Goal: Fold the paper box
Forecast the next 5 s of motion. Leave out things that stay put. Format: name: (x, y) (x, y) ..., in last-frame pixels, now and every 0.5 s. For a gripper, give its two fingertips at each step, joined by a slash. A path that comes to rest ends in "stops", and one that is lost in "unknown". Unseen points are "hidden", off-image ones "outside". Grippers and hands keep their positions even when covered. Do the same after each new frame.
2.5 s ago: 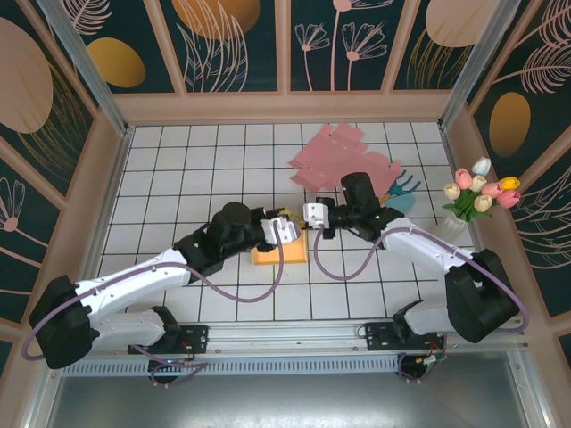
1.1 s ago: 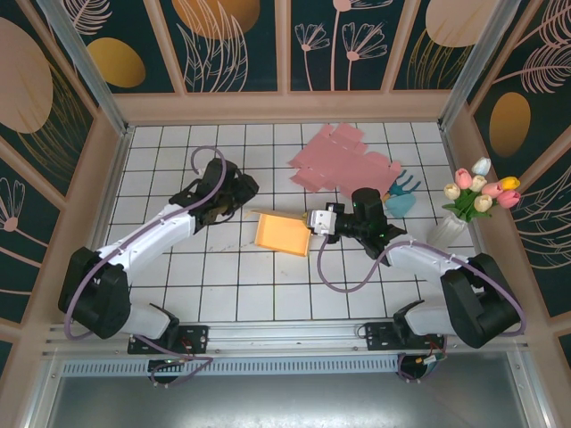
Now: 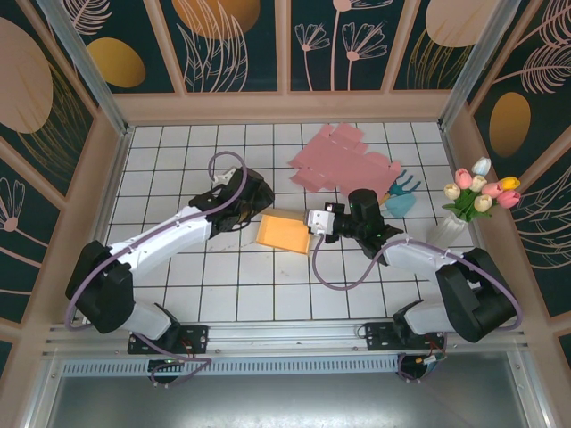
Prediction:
robot's left gripper: (248, 207)/(265, 194) (258, 210)/(274, 198) (262, 214)/(272, 205) (263, 212)/(272, 202) (262, 223)/(271, 215) (256, 226)/(265, 217) (252, 228)/(261, 219) (247, 234)/(256, 226) (244, 235)/(254, 226) (243, 232)/(260, 225) (239, 246)/(256, 238)
robot's right gripper: (305, 217)/(305, 217) (307, 215)/(307, 215) (309, 221)/(309, 220) (308, 221)/(308, 221) (308, 228)/(308, 221) (315, 233)/(315, 222) (318, 219)/(323, 205) (312, 213)/(325, 209) (304, 227)/(320, 226) (301, 223)/(317, 222) (300, 222)/(315, 223)

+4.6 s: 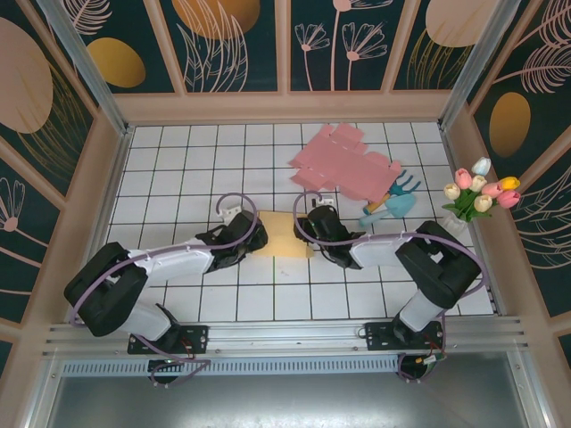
robot's left gripper: (243, 238)/(260, 232) (237, 249)/(254, 240) (246, 240)/(263, 233) (252, 239)/(269, 231) (251, 247)/(269, 238) (255, 255)/(272, 244) (252, 257)/(269, 244) (252, 262)/(268, 249) stops
robot's right gripper: (300, 222)/(316, 222) (300, 222)/(315, 223) (299, 223)/(314, 224) (300, 224)/(314, 224) (299, 224)/(314, 225) (298, 225)/(313, 225) (296, 226)/(311, 226) (295, 226)/(310, 226) (296, 226)/(310, 226) (297, 227)/(312, 228) (297, 242)/(312, 241)

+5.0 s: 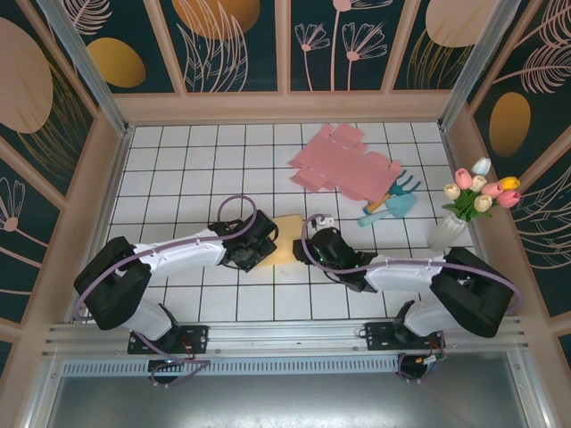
robot's right gripper: (297, 242)/(312, 240) (302, 249)/(314, 247) (299, 254)/(308, 252) (299, 255)/(309, 253) (300, 254)/(308, 253) (302, 256)/(309, 254) (303, 255)/(308, 254) (303, 254)/(307, 253) (301, 251)/(307, 250) (306, 256)/(311, 256) (289, 250)/(291, 250)

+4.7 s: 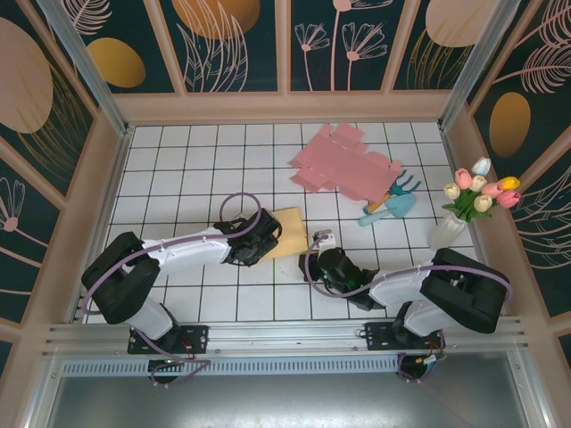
yellow paper box: (277, 235) (277, 230) (275, 228) (273, 229) (273, 229) (273, 229) (274, 227) (275, 227) (274, 227) (267, 226) (264, 225)
robot's left gripper: (254, 254)/(268, 242) (256, 252)/(270, 241) (258, 250)/(271, 239) (253, 237)/(269, 226) (252, 187)/(271, 184) (267, 197)/(284, 197) (279, 198)/(293, 197) (267, 198)/(283, 194) (254, 211)/(269, 207) (250, 212)/(264, 206) (228, 191)/(245, 182)
robot's right gripper: (301, 255)/(304, 255) (286, 247)/(287, 247) (287, 242)/(289, 242) (304, 233)/(305, 233) (306, 238)/(307, 239) (306, 237)/(306, 237) (301, 230)/(301, 230) (308, 233)/(308, 234) (288, 253)/(289, 253) (274, 243)/(275, 243) (279, 235)/(291, 235)

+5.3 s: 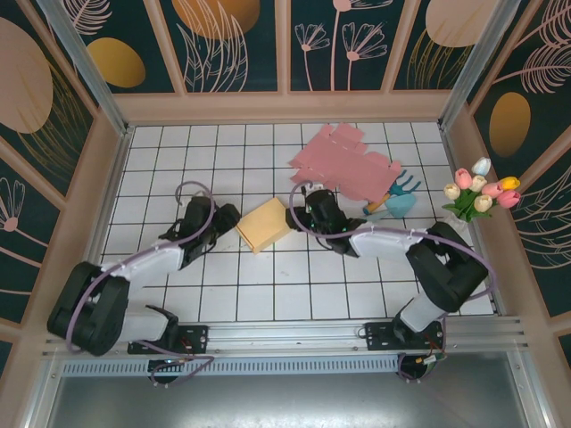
yellow paper box: (265, 225) (267, 225) (265, 208) (246, 189) (230, 183) (226, 183) stops
flat pink box blank: (344, 164) (344, 164) (344, 164) (344, 164) (344, 164) (344, 164) (347, 162) (327, 154) (302, 161) (313, 229) (319, 238)
robot's left gripper: (218, 223)/(234, 212) (229, 236)/(243, 225) (241, 221)/(251, 213) (221, 184)/(231, 177) (192, 175)/(203, 166) (189, 176)/(204, 165) (197, 196)/(211, 186) (196, 198)/(210, 189) (195, 199)/(208, 189) (188, 210)/(200, 199) (211, 238)/(222, 229)
robot's right gripper: (290, 212)/(304, 210) (284, 211)/(297, 208) (282, 208)/(291, 207) (264, 188)/(272, 188) (244, 178)/(254, 178) (281, 181)/(292, 173) (302, 185)/(310, 175) (312, 177)/(312, 176) (290, 144)/(290, 143) (283, 234)/(287, 231) (290, 225)/(306, 218)

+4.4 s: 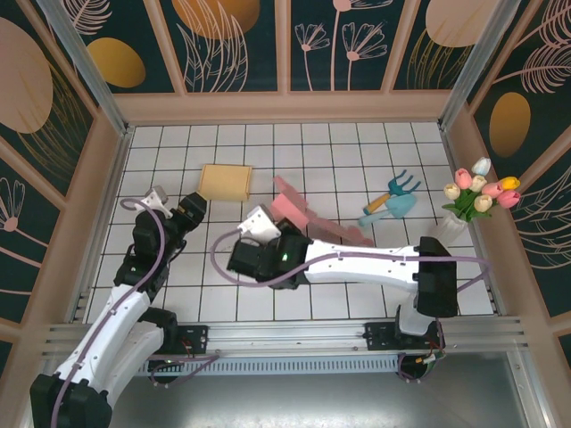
flat pink box blank: (312, 227) (318, 236) (324, 244) (325, 246) (322, 238) (319, 227) (309, 235) (301, 243) (299, 243) (297, 243) (292, 243)
robot's left gripper: (188, 205)/(200, 195) (200, 231)/(211, 221) (251, 264)/(264, 258) (269, 262)/(280, 256) (276, 262)/(283, 257) (281, 236)/(282, 235) (255, 235)/(255, 235) (252, 234)/(252, 235) (250, 235)/(250, 236) (247, 235)/(247, 235) (245, 233)/(245, 233)
robot's right gripper: (285, 221)/(285, 220) (279, 238)/(294, 229) (311, 229)/(328, 224) (314, 228)/(330, 224) (313, 227)/(330, 223) (306, 219)/(323, 213) (304, 190)/(311, 169) (318, 197)/(315, 178) (316, 202)/(312, 188) (316, 202)/(313, 191) (314, 198)/(314, 197)

